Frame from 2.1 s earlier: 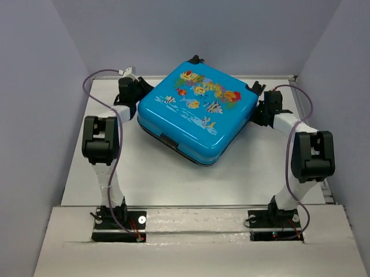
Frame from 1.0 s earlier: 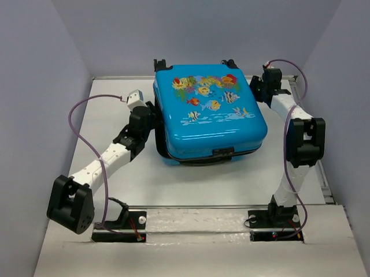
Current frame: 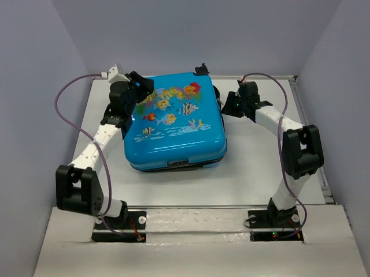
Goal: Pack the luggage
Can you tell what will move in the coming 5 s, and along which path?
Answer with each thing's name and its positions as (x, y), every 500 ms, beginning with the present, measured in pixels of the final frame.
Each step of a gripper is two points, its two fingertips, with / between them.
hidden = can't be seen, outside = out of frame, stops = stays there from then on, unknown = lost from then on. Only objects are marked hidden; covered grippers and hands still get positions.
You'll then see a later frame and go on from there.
robot's left gripper: (141, 87)/(152, 80) (110, 68)/(128, 59) (122, 85)/(135, 76) (129, 83)/(140, 74) (134, 78)/(140, 70) (131, 71)/(137, 61) (135, 55)/(135, 55) (125, 40)/(125, 40) (130, 81)/(141, 72) (144, 71)/(153, 63) (145, 68)/(150, 61)
robot's right gripper: (221, 111)/(226, 113) (228, 101)/(234, 101) (228, 112)/(236, 112) (227, 114)/(235, 114) (227, 115)/(235, 115) (225, 116)/(237, 116) (223, 117)/(237, 117) (224, 117)/(238, 117) (224, 119)/(238, 120) (223, 120)/(237, 121) (224, 127)/(238, 127)

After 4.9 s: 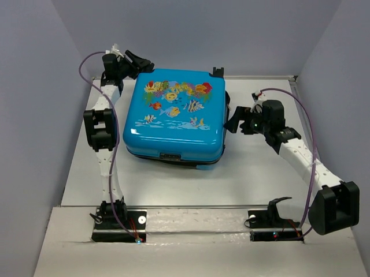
robot's left gripper: (145, 69)/(150, 62) (142, 61)/(147, 55) (144, 44)/(149, 36) (139, 59)/(142, 50) (120, 56)/(128, 45) (129, 35)/(146, 30) (191, 163)/(195, 166) (182, 188)/(187, 189) (183, 172)/(189, 173) (183, 170)/(189, 171) (188, 159)/(194, 159)
robot's right gripper: (224, 125)/(238, 125) (224, 127)/(238, 127) (223, 129)/(237, 130) (222, 129)/(236, 130) (224, 128)/(238, 129) (230, 146)/(230, 146) (223, 151)/(226, 150) (218, 154)/(221, 151) (215, 153)/(218, 150) (215, 151)/(215, 150) (214, 157)/(214, 157)

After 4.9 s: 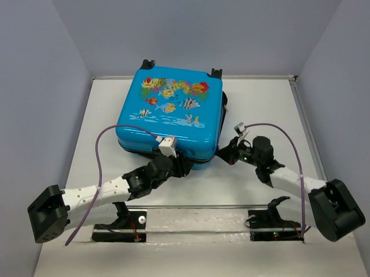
blue fish-print suitcase: (171, 115) (173, 114) (174, 112) (175, 112) (175, 112) (177, 112) (184, 111) (194, 111) (202, 112) (206, 118) (207, 119)
robot's left gripper: (186, 161)/(192, 162) (192, 156)/(198, 158) (190, 148)/(198, 149) (135, 124)/(147, 122) (103, 123)/(112, 115) (116, 124)/(123, 116) (127, 128)/(135, 121) (139, 134)/(147, 128) (149, 136)/(158, 131) (144, 93)/(158, 84) (147, 92)/(160, 83)
robot's right gripper: (214, 153)/(214, 153) (208, 172)/(208, 172) (190, 180)/(190, 180) (207, 172)/(217, 171) (210, 154)/(221, 153) (209, 156)/(217, 155) (225, 151)/(226, 151) (219, 154)/(219, 154) (170, 170)/(170, 170) (184, 180)/(184, 180) (186, 183)/(186, 183)

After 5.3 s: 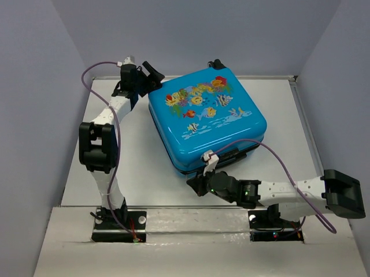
robot's left gripper: (153, 87)/(164, 77) (154, 81)/(160, 73) (151, 68)/(158, 61) (152, 80)/(160, 73) (106, 89)/(117, 78) (159, 154)/(159, 154) (170, 162)/(170, 162) (166, 160)/(167, 160) (144, 120)/(157, 111) (151, 93)/(163, 83) (156, 91)/(165, 81)
robot's right gripper: (186, 183)/(186, 183) (186, 184)/(186, 184) (187, 182)/(187, 182) (187, 183)/(187, 183) (188, 184)/(188, 184) (188, 184)/(188, 184) (174, 182)/(174, 182) (164, 178)/(166, 177) (178, 201)/(188, 196) (211, 197)/(211, 197) (221, 193)/(223, 193)

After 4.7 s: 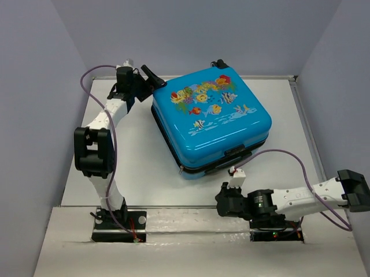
blue fish-print suitcase: (210, 120) (210, 120) (208, 121) (201, 123) (186, 124) (180, 124) (179, 124) (179, 124) (179, 124) (181, 116) (182, 113)
robot's left gripper: (152, 92)/(163, 82) (158, 90)/(165, 80) (160, 86)/(164, 79) (144, 99)/(148, 92) (120, 118)/(126, 108) (107, 107)/(123, 95) (134, 118)/(143, 120) (152, 160)/(154, 160) (158, 165)/(160, 165) (180, 173)/(183, 174) (191, 168)/(199, 170)
robot's right gripper: (216, 197)/(216, 197) (224, 188)/(229, 188) (234, 176)/(240, 178) (242, 157)/(247, 158) (235, 141)/(242, 143) (229, 139)/(243, 140) (232, 152)/(233, 152) (212, 175)/(213, 175) (207, 172)/(214, 171) (221, 154)/(227, 156) (235, 134)/(238, 135)

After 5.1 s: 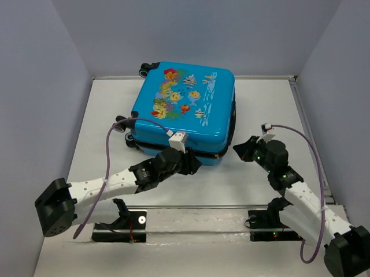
robot's left gripper: (193, 161)/(201, 162) (194, 156)/(201, 157) (194, 156)/(201, 157) (193, 151)/(199, 152) (184, 143)/(199, 144) (140, 130)/(156, 126) (116, 121)/(128, 110) (122, 114)/(130, 101) (124, 110)/(129, 98) (127, 108)/(130, 98) (128, 107)/(131, 99)
robot's right gripper: (232, 147)/(232, 147) (214, 162)/(220, 160) (208, 163)/(208, 162) (188, 173)/(188, 173) (194, 172)/(194, 172) (201, 174)/(201, 174) (206, 174)/(206, 174) (205, 174)/(210, 173) (208, 153)/(219, 152) (211, 152)/(218, 151) (212, 153)/(213, 153)

